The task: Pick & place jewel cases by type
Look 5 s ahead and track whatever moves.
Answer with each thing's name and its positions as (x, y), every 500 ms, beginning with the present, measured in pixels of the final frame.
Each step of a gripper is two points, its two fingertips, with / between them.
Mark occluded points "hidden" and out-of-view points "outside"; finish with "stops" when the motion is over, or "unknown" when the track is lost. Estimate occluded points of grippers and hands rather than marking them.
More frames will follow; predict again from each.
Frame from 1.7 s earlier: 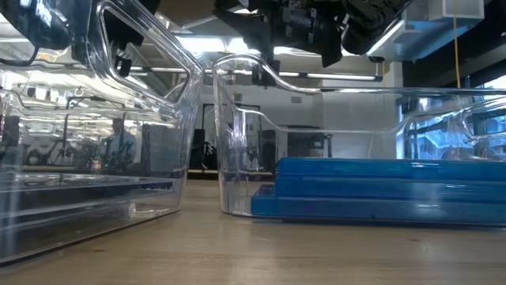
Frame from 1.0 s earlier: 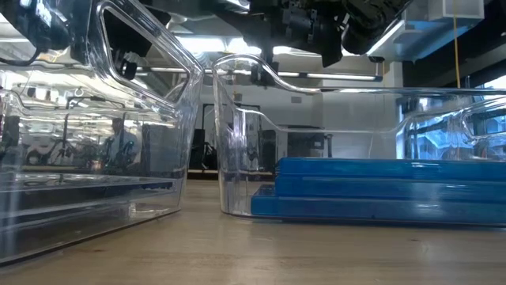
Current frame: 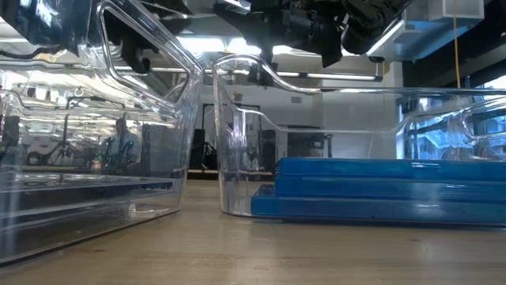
clear jewel case: (205, 4) (210, 11) (208, 27) (202, 44) (205, 28) (202, 40) (203, 39) (204, 39) (196, 36) (158, 25) (100, 28)
robot's left gripper: (191, 1)/(190, 18) (186, 28)/(190, 34) (166, 50)/(170, 43) (171, 60)/(171, 45) (170, 65)/(167, 48) (174, 53)/(171, 38) (175, 45)/(175, 43) (175, 45)/(175, 42) (172, 46)/(172, 43) (106, 1)/outside outside
robot's right gripper: (218, 2)/(218, 6) (227, 8)/(226, 12) (245, 32)/(244, 35) (242, 49)/(241, 52) (238, 33)/(237, 35) (235, 46)/(234, 48) (234, 45)/(233, 47) (240, 38)/(237, 45) (271, 13)/(263, 23) (276, 44)/(271, 55) (270, 66)/(268, 75)

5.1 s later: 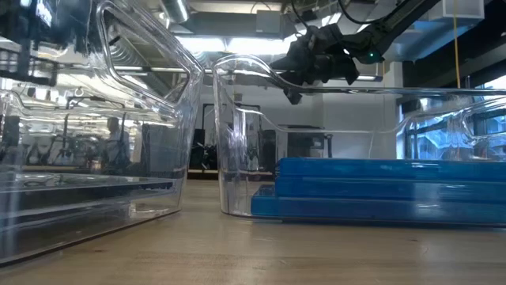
clear jewel case: (89, 30) (43, 74) (40, 116) (33, 120) (18, 130) (20, 151) stops
robot's left gripper: outside outside outside outside outside outside (147, 45)/(141, 27) (144, 61)/(145, 55) (132, 83)/(136, 79) (135, 91)/(138, 87) (138, 92)/(142, 87)
robot's right gripper: (270, 66)/(268, 75) (270, 66)/(267, 75) (270, 66)/(267, 75) (270, 66)/(267, 75) (270, 66)/(267, 75) (270, 66)/(268, 75) (264, 71)/(261, 78) (277, 88)/(278, 93) (314, 87)/(315, 92) (346, 82)/(347, 87) (358, 78)/(359, 83)

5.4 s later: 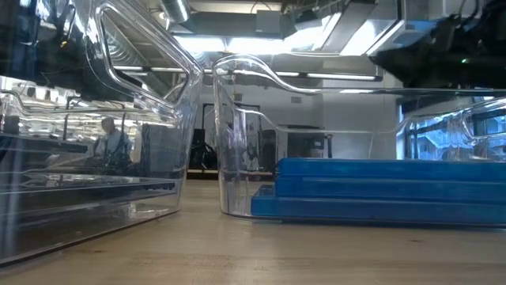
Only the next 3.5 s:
robot's right gripper: (372, 59)/(371, 65) (394, 41)/(390, 48) (387, 78)/(384, 86) stops

